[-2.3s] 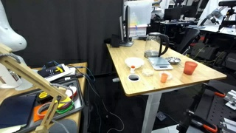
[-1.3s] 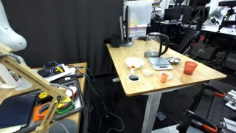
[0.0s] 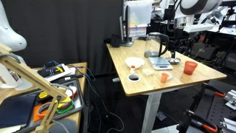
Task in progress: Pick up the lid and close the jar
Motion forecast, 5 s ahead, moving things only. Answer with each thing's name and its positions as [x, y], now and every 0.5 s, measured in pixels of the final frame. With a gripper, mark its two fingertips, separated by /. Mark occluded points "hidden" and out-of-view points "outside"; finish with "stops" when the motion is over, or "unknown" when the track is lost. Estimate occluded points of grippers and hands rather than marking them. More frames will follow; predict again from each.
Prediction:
gripper: [185, 56]/[174, 58] [185, 55]/[173, 57] [179, 59]/[167, 61] [174, 66]/[162, 66] [174, 66]/[162, 67] [174, 69]/[162, 69] [173, 71]/[161, 71] [173, 71]/[160, 72] [170, 71]/[161, 72] [168, 71]/[163, 71] [168, 71]/[163, 71]

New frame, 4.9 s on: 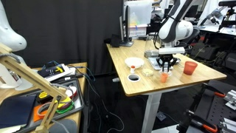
clear glass lid: [165, 73] [166, 67] [160, 55] [152, 52] [149, 55] [148, 58] [148, 61] stops
gripper: [168, 71]/[163, 71] [168, 65]/[164, 65] [162, 52]/[158, 52] [154, 49]/[149, 49] [150, 52]/[146, 53] [149, 55]/[145, 55] [149, 58]/[145, 59] [150, 59]/[146, 59] [149, 59]/[145, 59] [153, 60]/[146, 61] [157, 60]/[146, 61]

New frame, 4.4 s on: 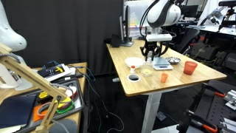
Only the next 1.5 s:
gripper: [152, 60]/[146, 60] [156, 60]/[146, 61] [162, 60]/[151, 62] [172, 61]/[161, 64]

